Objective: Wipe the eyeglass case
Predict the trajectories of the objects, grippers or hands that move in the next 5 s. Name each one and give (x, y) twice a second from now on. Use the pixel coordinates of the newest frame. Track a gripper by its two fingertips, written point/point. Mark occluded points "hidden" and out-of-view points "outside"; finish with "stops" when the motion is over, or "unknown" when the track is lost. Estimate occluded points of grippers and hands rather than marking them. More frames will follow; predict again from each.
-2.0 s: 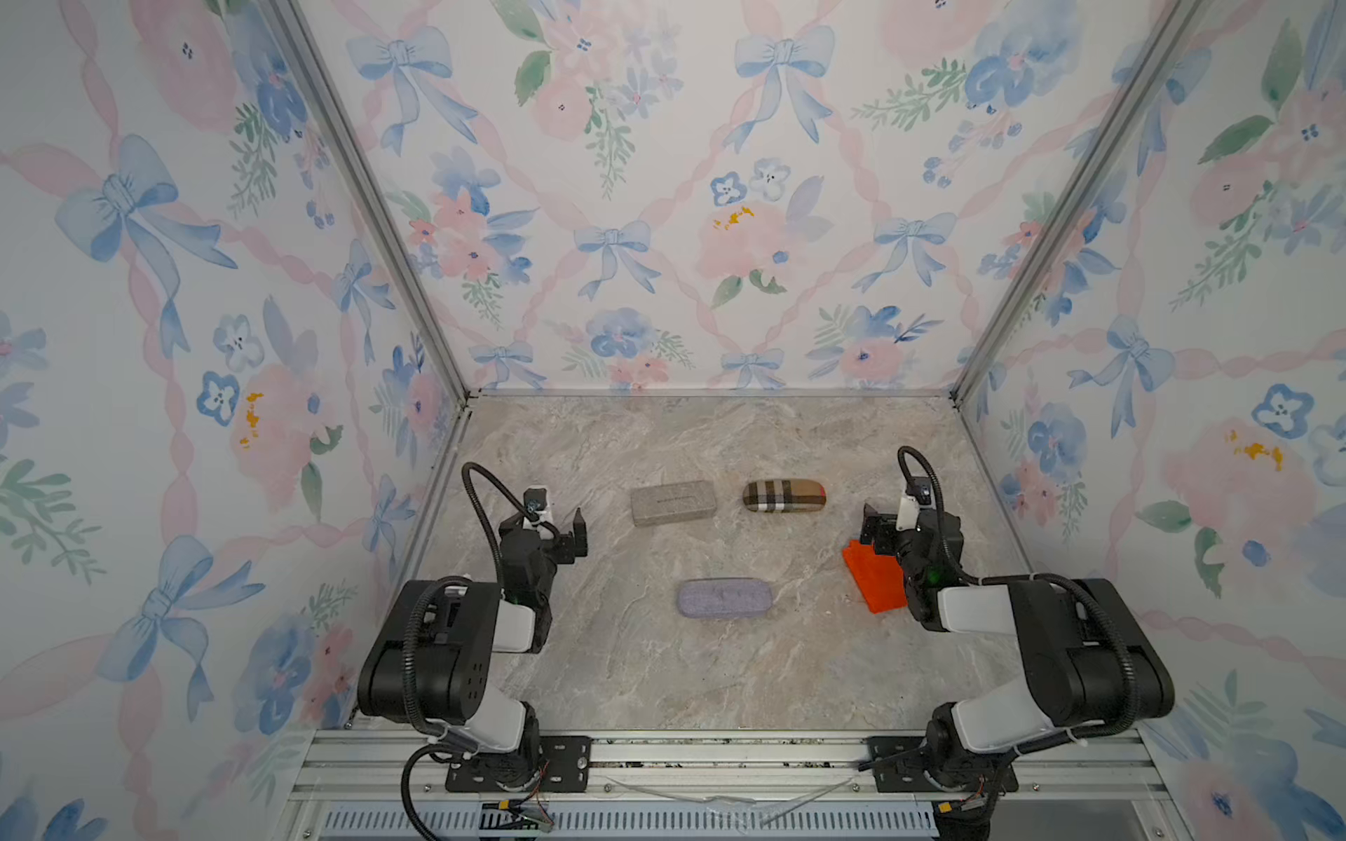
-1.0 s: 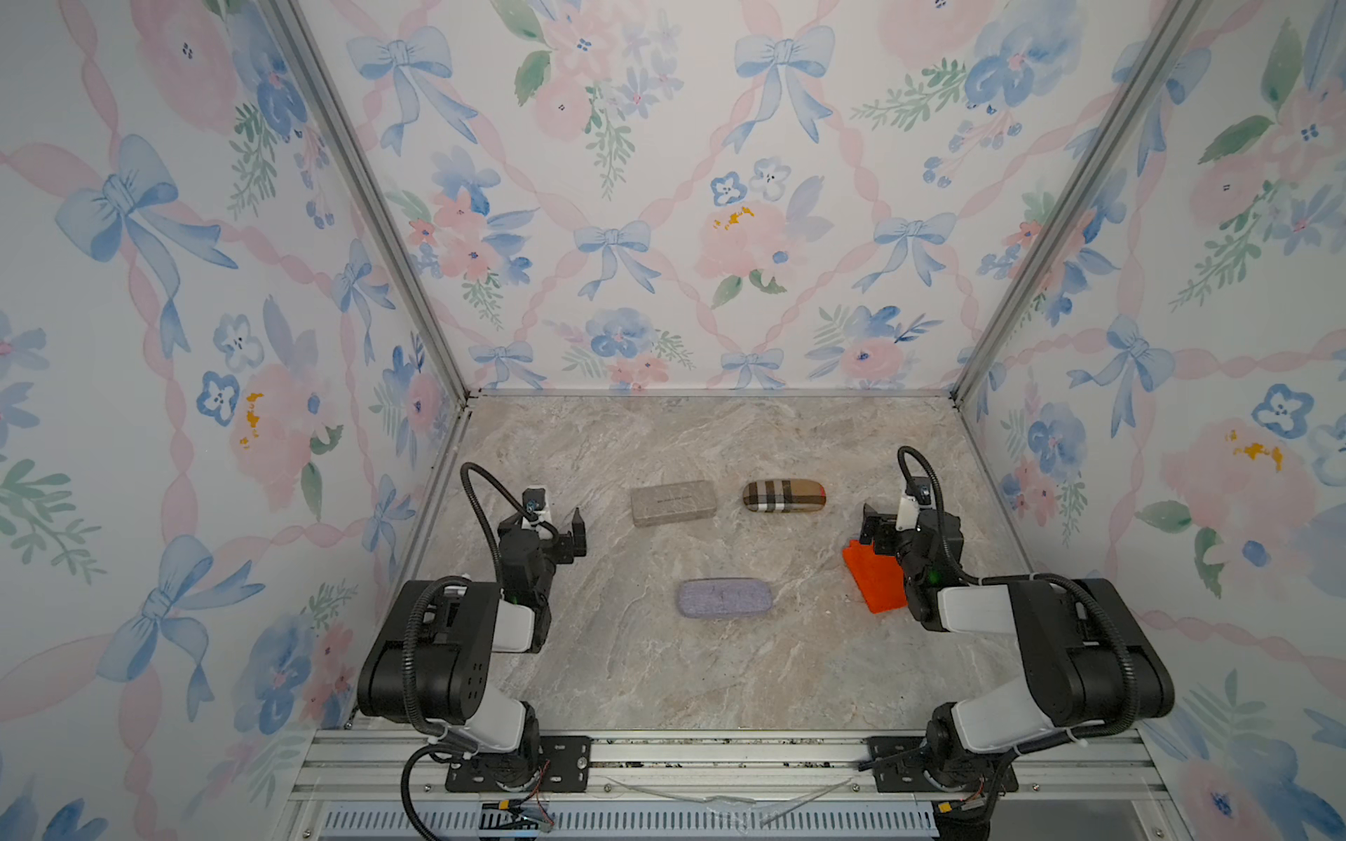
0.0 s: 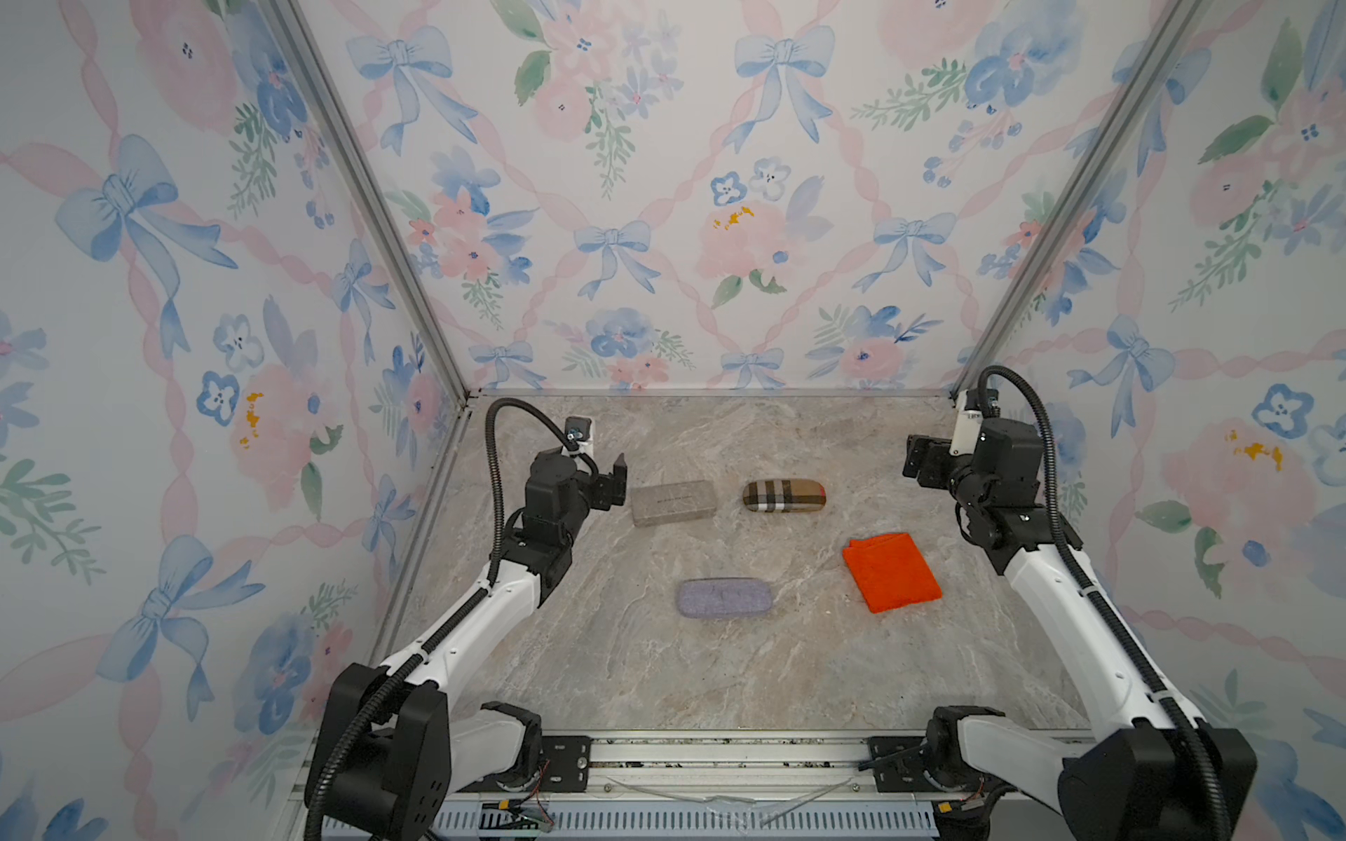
lavender eyeglass case: (723, 597) (723, 597) (723, 597) (723, 597) (723, 597) (723, 597) (723, 597) (724, 597) (726, 597) (732, 592) (751, 575)
orange cloth: (892, 572) (892, 572) (892, 572) (890, 570) (888, 568) (877, 570) (850, 561) (839, 556) (827, 551) (821, 544) (814, 542)
robot's left gripper: (570, 450)/(623, 459) (635, 472)/(681, 496) (644, 480)/(689, 501) (651, 482)/(696, 505) (663, 482)/(701, 510) (704, 521)/(723, 560) (712, 555)/(720, 599) (708, 574)/(714, 617) (707, 581)/(713, 619) (711, 582)/(716, 615) (747, 557)/(752, 593)
robot's right gripper: (908, 440)/(963, 446) (851, 533)/(900, 528) (842, 566)/(884, 560) (845, 570)/(878, 562) (853, 567)/(868, 562) (849, 565)/(852, 564) (842, 553)/(845, 553) (832, 548)/(835, 547) (819, 545)/(822, 545) (816, 541)/(819, 541) (803, 553)/(806, 553)

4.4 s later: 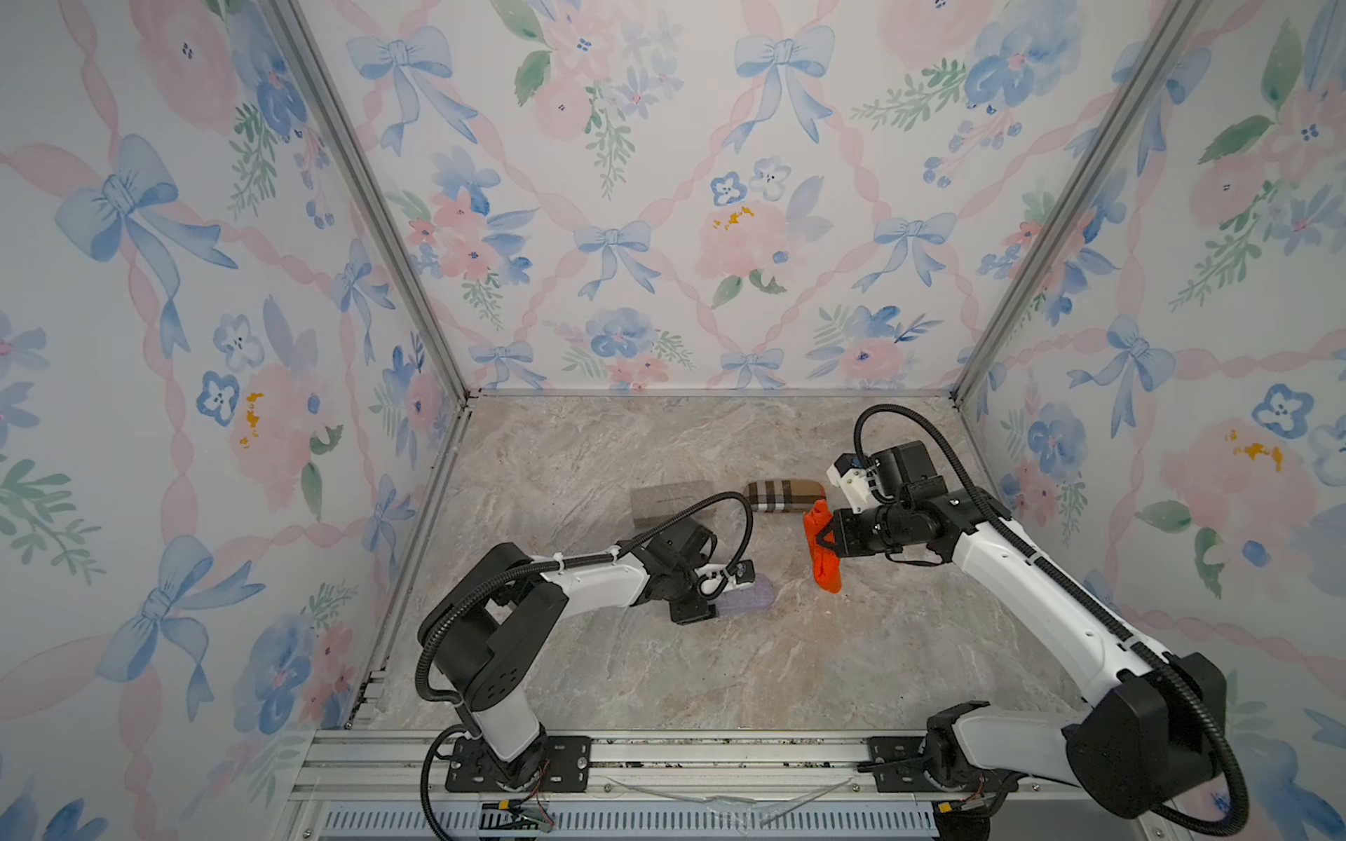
lavender eyeglass case: (728, 595) (747, 578) (767, 562) (782, 548) (779, 543) (767, 534) (759, 523) (761, 521) (766, 524) (773, 527) (796, 543)
orange cloth: (822, 545) (816, 542) (809, 540) (806, 537) (810, 529) (812, 518) (810, 519) (786, 536) (796, 522) (839, 495) (822, 450)
robot's left gripper: (709, 583)/(714, 615) (732, 571)/(737, 605) (753, 550)/(763, 585) (757, 535)/(770, 571) (755, 531)/(769, 567) (745, 528)/(761, 564) (745, 515)/(763, 547) (749, 524)/(765, 551) (749, 526)/(763, 550) (748, 531)/(762, 552) (767, 518)/(782, 557)
robot's right gripper: (818, 540)/(821, 540) (810, 552)/(813, 552) (768, 555)/(770, 556) (764, 545)/(766, 545) (760, 540)/(761, 541) (767, 528)/(768, 528) (798, 522)/(800, 521) (792, 520)/(795, 518) (795, 512)/(797, 509) (815, 499)/(818, 497) (828, 440)/(830, 439)

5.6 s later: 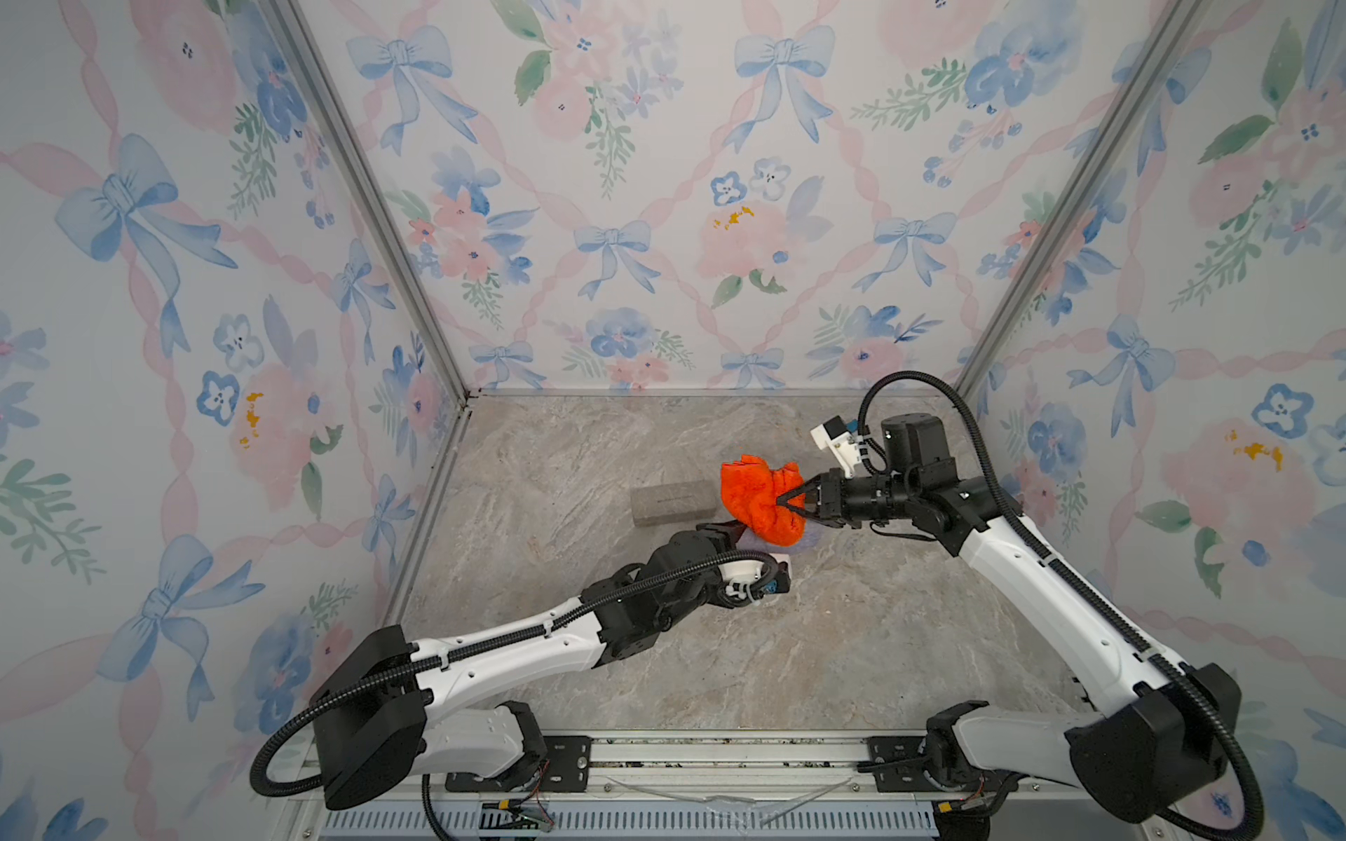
lavender eyeglass case: (768, 536) (761, 534) (772, 538) (774, 538) (761, 530) (747, 515) (772, 536) (755, 518) (747, 496) (744, 463) (747, 453)
orange cloth: (761, 498) (742, 496) (755, 496) (782, 494) (822, 494) (848, 502) (808, 490) (807, 485) (811, 474) (826, 463) (808, 448)
robot's left gripper: (745, 520)/(752, 556) (740, 519)/(746, 555) (744, 522)/(749, 558) (745, 520)/(752, 557) (732, 518)/(742, 557) (714, 507)/(728, 546) (739, 524)/(750, 565) (735, 512)/(749, 552) (714, 492)/(731, 529) (729, 474)/(746, 502) (745, 476)/(755, 490)
robot's right gripper: (780, 503)/(782, 504) (761, 500)/(763, 500) (772, 501)/(774, 501) (800, 498)/(801, 499) (838, 497)/(840, 497) (849, 498)/(851, 498) (803, 488)/(805, 489) (808, 479)/(809, 480) (802, 484)/(803, 485) (850, 457)/(851, 457) (786, 437)/(787, 435)

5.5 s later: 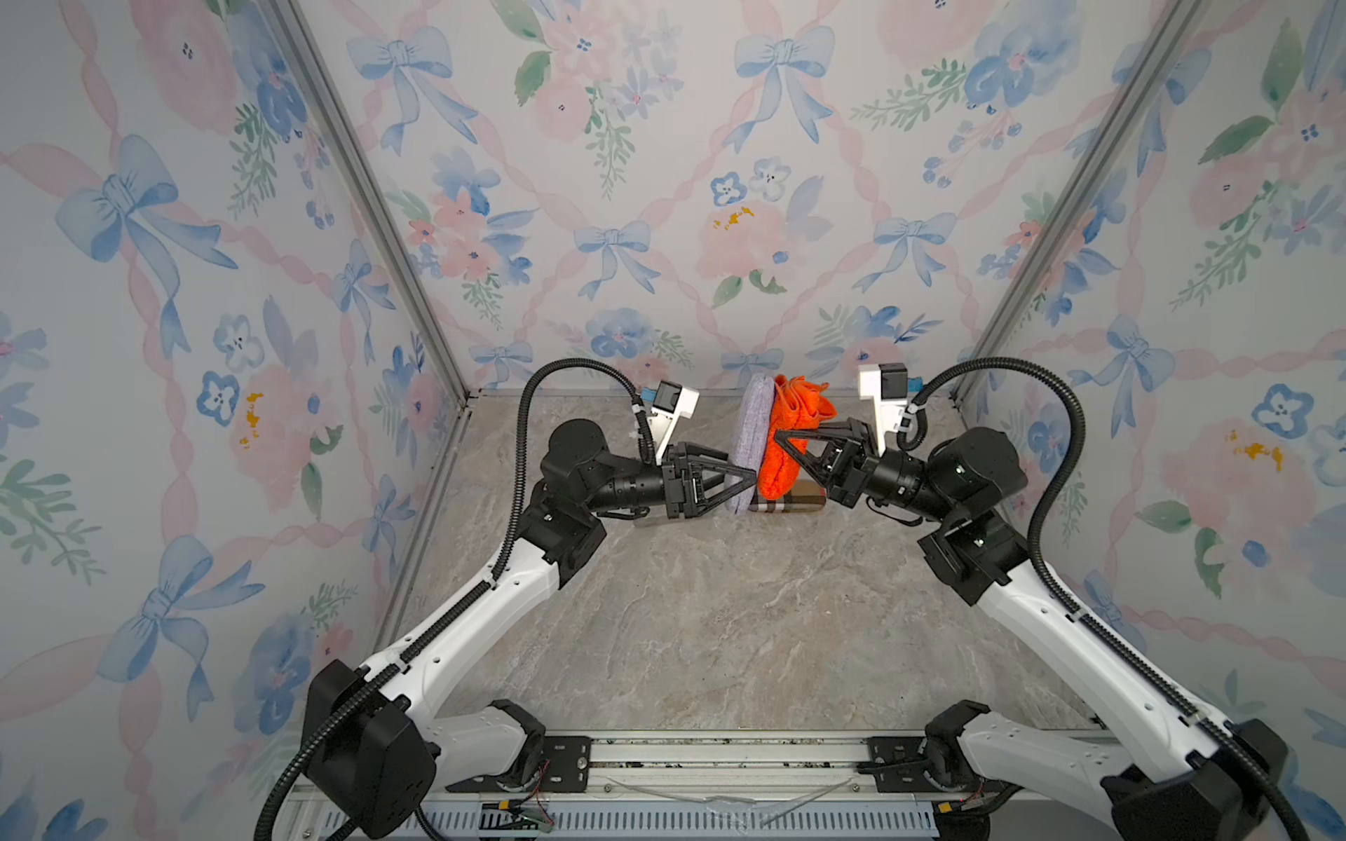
lavender eyeglass case: (751, 444) (747, 441) (743, 440) (735, 437) (722, 418) (726, 442) (716, 521) (704, 595) (712, 599) stops
orange cloth: (791, 433) (788, 430) (782, 438) (764, 476) (759, 439) (774, 413) (819, 438) (827, 492) (832, 515) (841, 524) (847, 532)
robot's left gripper: (749, 469)/(755, 481) (740, 466)/(745, 477) (742, 469)/(747, 477) (736, 462)/(741, 468) (722, 440)/(731, 442) (730, 467)/(738, 468) (704, 552)/(729, 542) (691, 622)/(720, 606) (697, 625)/(726, 608) (700, 633)/(740, 608) (715, 640)/(757, 615)
robot's right gripper: (775, 432)/(776, 429) (758, 484)/(758, 481) (784, 402)/(784, 400) (748, 484)/(747, 481) (737, 444)/(737, 442) (765, 397)/(765, 396) (817, 437)/(818, 437) (817, 486)/(819, 485) (822, 513)/(824, 512) (834, 519)/(835, 518) (838, 525)/(840, 525)

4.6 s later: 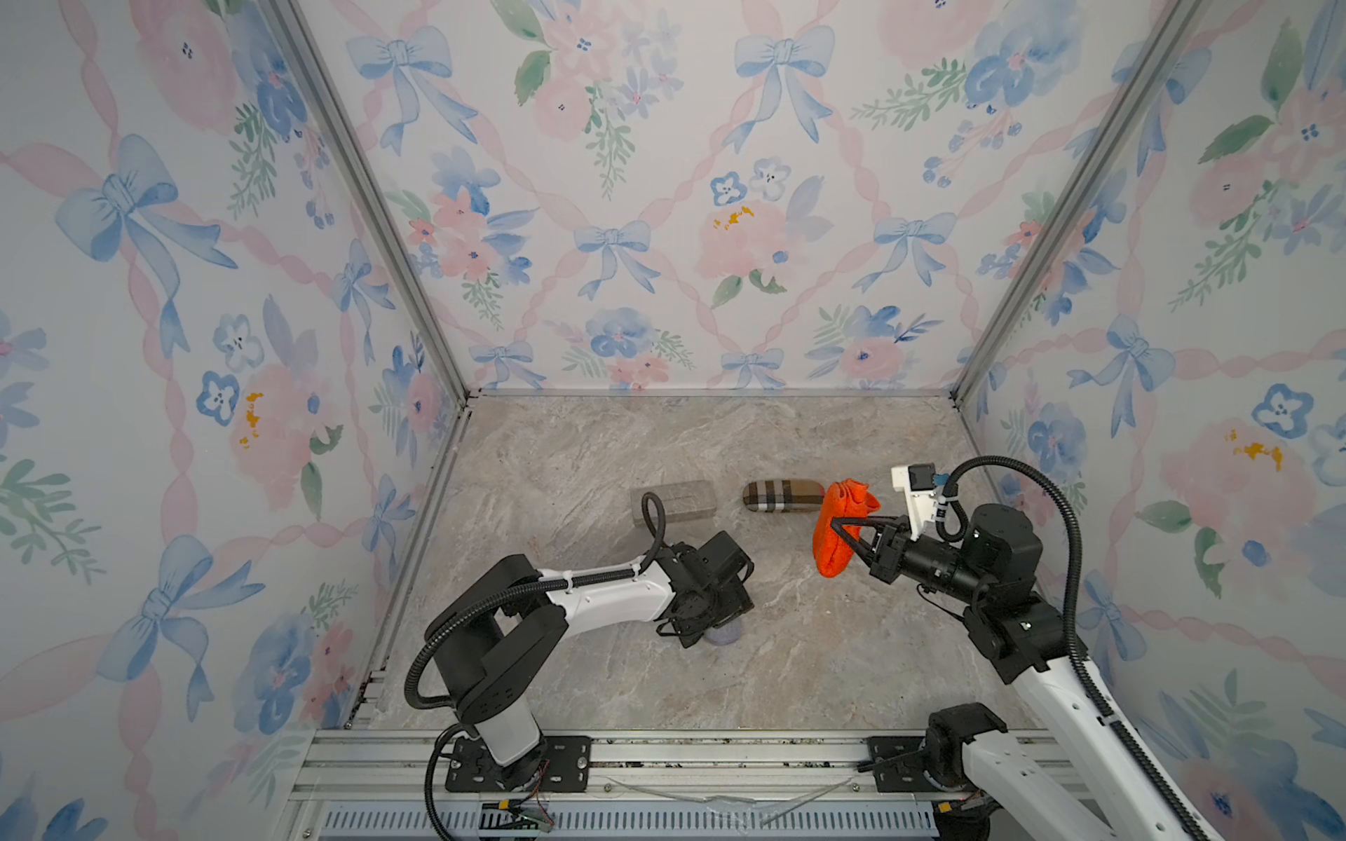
lavender eyeglass case: (717, 599) (717, 599) (711, 599) (711, 599) (712, 600) (714, 601) (715, 600) (718, 593) (730, 573) (743, 552) (748, 537)
orange cloth: (843, 526) (848, 534) (850, 536) (845, 514) (838, 495) (836, 487) (836, 487) (832, 502) (816, 513) (800, 523) (801, 491)
robot's left gripper: (701, 633)/(742, 608) (724, 641)/(766, 616) (748, 630)/(790, 608) (730, 569)/(764, 595) (688, 590)/(711, 627) (688, 586)/(710, 622) (690, 595)/(707, 625) (699, 581)/(715, 611) (728, 552)/(744, 585) (729, 541)/(748, 574) (720, 532)/(739, 564)
robot's right gripper: (834, 521)/(835, 520) (837, 528)/(839, 527) (839, 530)/(841, 529) (836, 509)/(838, 508) (825, 488)/(827, 488) (824, 487)/(826, 487) (825, 476)/(827, 476) (819, 511)/(821, 511) (748, 553)/(750, 553) (748, 552)/(749, 551) (810, 495)/(813, 496)

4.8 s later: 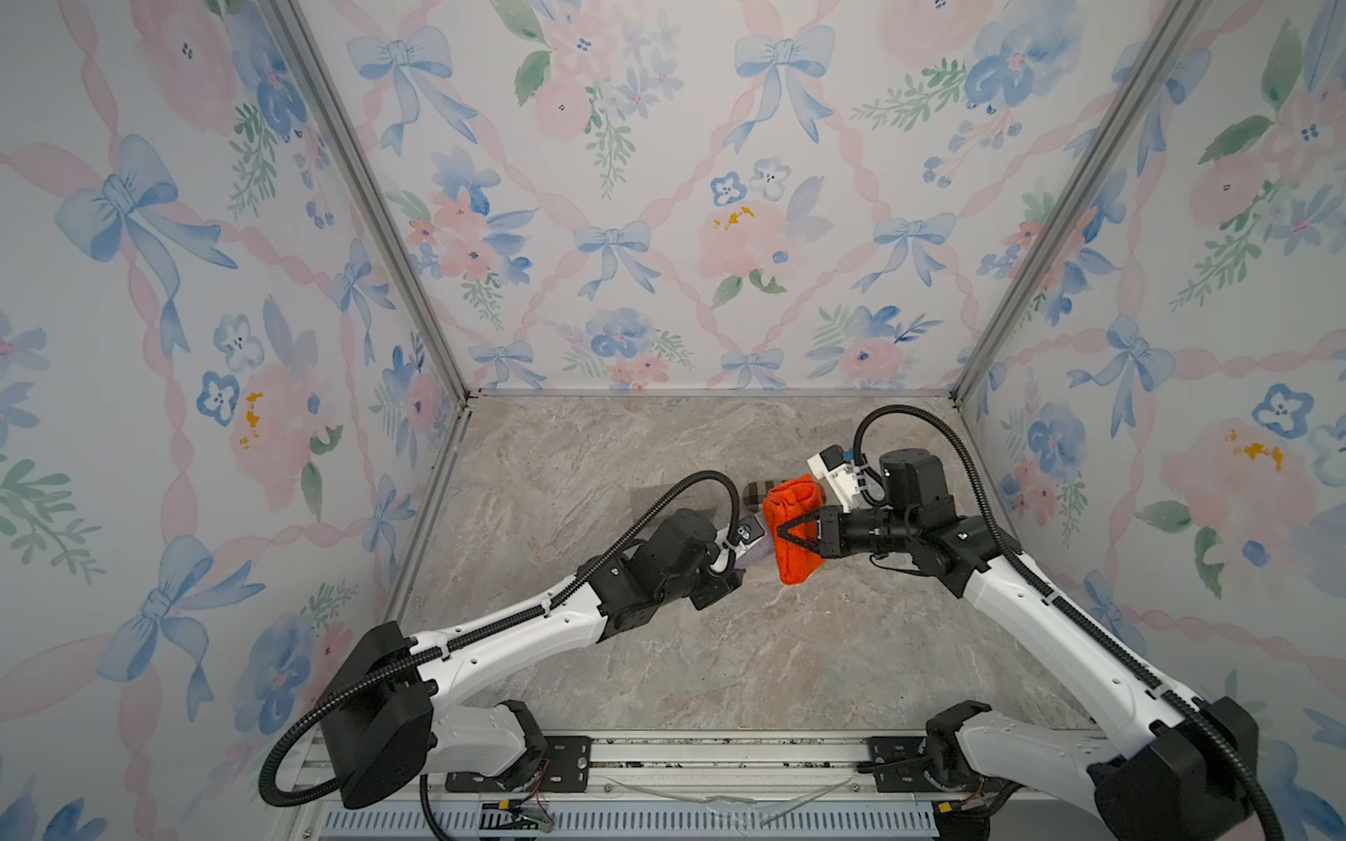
lavender eyeglass case: (749, 542) (746, 532) (742, 545) (729, 537) (730, 525) (742, 504) (721, 493) (714, 483) (722, 500) (722, 506) (721, 514)
orange cloth: (793, 528) (800, 456) (733, 506) (731, 505) (789, 512) (779, 538) (803, 514) (801, 507) (762, 510) (770, 494) (768, 488)
robot's left gripper: (722, 538)/(741, 570) (715, 522)/(731, 555) (713, 532)/(721, 564) (704, 525)/(713, 557) (698, 516)/(712, 549) (722, 513)/(744, 542) (712, 515)/(732, 539) (697, 492)/(719, 512) (706, 511)/(727, 531) (706, 516)/(726, 536) (705, 527)/(724, 546)
robot's right gripper: (781, 530)/(783, 530) (782, 438)/(784, 438) (763, 508)/(765, 508) (734, 507)/(736, 508) (819, 512)/(821, 513) (758, 540)/(759, 537) (796, 523)/(799, 521) (802, 514)/(805, 511) (759, 500)/(762, 497) (763, 490)/(765, 487) (744, 494)/(746, 492)

